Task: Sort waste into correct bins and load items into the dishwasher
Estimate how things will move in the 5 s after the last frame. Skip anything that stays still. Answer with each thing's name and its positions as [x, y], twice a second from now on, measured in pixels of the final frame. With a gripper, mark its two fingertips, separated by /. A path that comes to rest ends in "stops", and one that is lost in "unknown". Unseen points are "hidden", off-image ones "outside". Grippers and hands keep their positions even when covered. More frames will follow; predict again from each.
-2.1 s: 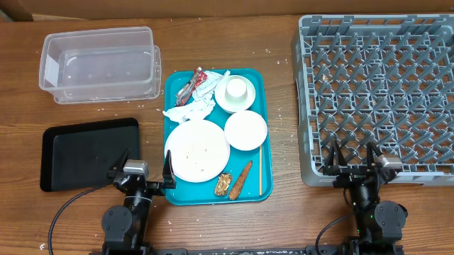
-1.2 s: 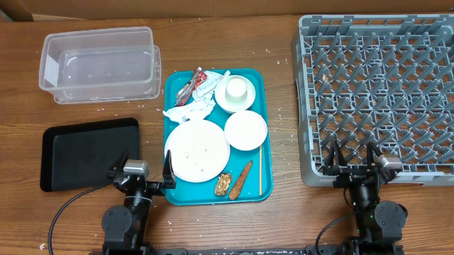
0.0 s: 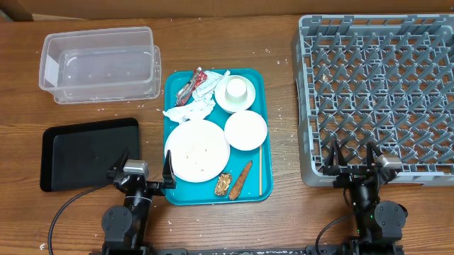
robot's left gripper: [131, 149]/[168, 151] [141, 147]/[176, 152] [145, 141]/[180, 152] [155, 128]/[189, 142] [177, 106]/[206, 109] [194, 136]/[228, 142] [202, 150]/[234, 160] [204, 157]/[232, 169] [210, 156]/[230, 164] [213, 157]/[226, 163] [220, 161]/[226, 164]

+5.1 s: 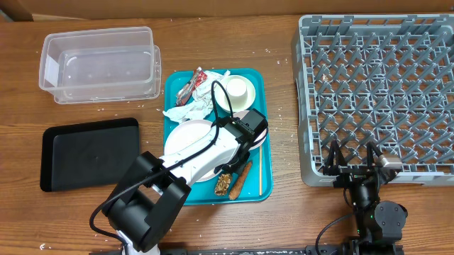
large white plate: [197, 150] [196, 149] [195, 147] [190, 140] [172, 136] [140, 133] [113, 141] [111, 138] [113, 135] [108, 136] [102, 133]
white rice: hidden hidden [191, 149] [188, 142] [171, 139] [139, 137] [111, 146] [106, 148] [107, 149] [103, 158] [100, 159]
robot's left gripper: [221, 162]/[225, 164] [222, 163]/[222, 164] [221, 160]/[222, 160] [218, 152]/[218, 152] [210, 143]/[210, 143] [171, 130]/[171, 130] [144, 121]/[144, 121] [133, 114]/[133, 114] [129, 111]/[130, 110] [117, 111]/[117, 110] [101, 110]/[101, 110]

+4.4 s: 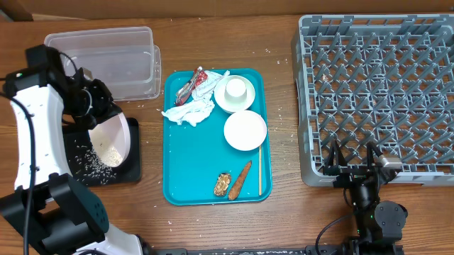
large white plate: [109, 136] [103, 134] [98, 131] [98, 131] [96, 130] [94, 128] [96, 133] [115, 135] [154, 139] [185, 142] [185, 142]
robot's left gripper: [120, 111]/[120, 111] [104, 109]/[104, 109] [94, 109]/[94, 109] [97, 108]/[97, 108] [91, 111]/[91, 110] [89, 108]/[89, 108] [89, 115]/[89, 115] [121, 122]/[121, 121] [193, 128]/[194, 128] [220, 144]/[220, 144] [221, 148]/[222, 148]

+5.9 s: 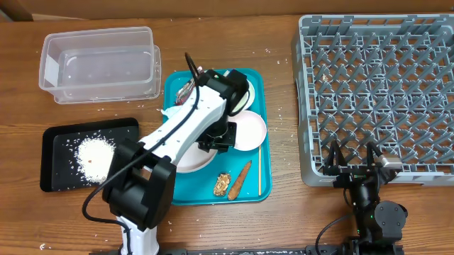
large white plate: [187, 142] [194, 147] stops
red foil wrapper: [191, 86] [191, 86] hidden [191, 86] [191, 86] [191, 86] hidden hidden hidden [88, 72] [88, 72]
robot's left gripper: [209, 151]/[218, 152] [206, 142]/[216, 143] [184, 91]/[199, 92] [180, 73]/[195, 76] [188, 86]/[203, 91] [194, 88]/[194, 88] [179, 39]/[179, 39] [99, 27]/[105, 26] [112, 44]/[145, 36] [185, 73]/[211, 76] [183, 77]/[205, 82]

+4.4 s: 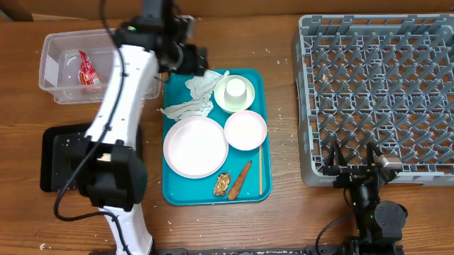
crumpled white napkin: [205, 84] [205, 84] [205, 84] [205, 84] [204, 74] [181, 32] [121, 59] [108, 68] stops
crumpled white napkin: [188, 109] [188, 109] [188, 109] [188, 109] [187, 107] [187, 107] [187, 107] [186, 107] [185, 107] [185, 107] [182, 86]
robot's left gripper: [180, 67]/[208, 68] [182, 75]/[205, 79] [187, 83]/[208, 89] [188, 86]/[208, 92] [196, 84]/[197, 85] [177, 39]/[177, 39] [84, 59]/[112, 46] [136, 64]/[160, 59] [176, 93]/[196, 97] [179, 107]/[196, 111] [187, 91]/[187, 91]

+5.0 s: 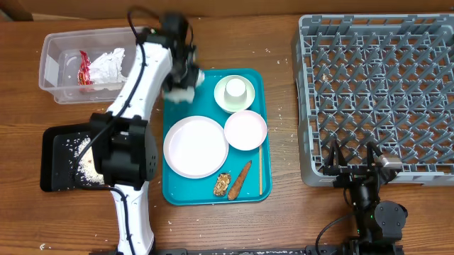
crumpled white napkin: [182, 86] [132, 34] [126, 68] stops
robot's left gripper: [187, 91]/[187, 91] [122, 29]/[132, 28] [82, 57]/[118, 45] [130, 61]/[165, 53] [97, 61]/[132, 47] [79, 68]/[111, 48] stops
robot's right gripper: [334, 142]/[369, 142] [334, 142]/[369, 142] [334, 142]/[369, 142] [334, 142]/[369, 142] [334, 142]/[369, 142] [334, 141]/[369, 142] [344, 146]/[372, 132] [378, 165]/[409, 135] [313, 67]/[325, 37] [252, 55]/[281, 48] [214, 71]/[246, 58]

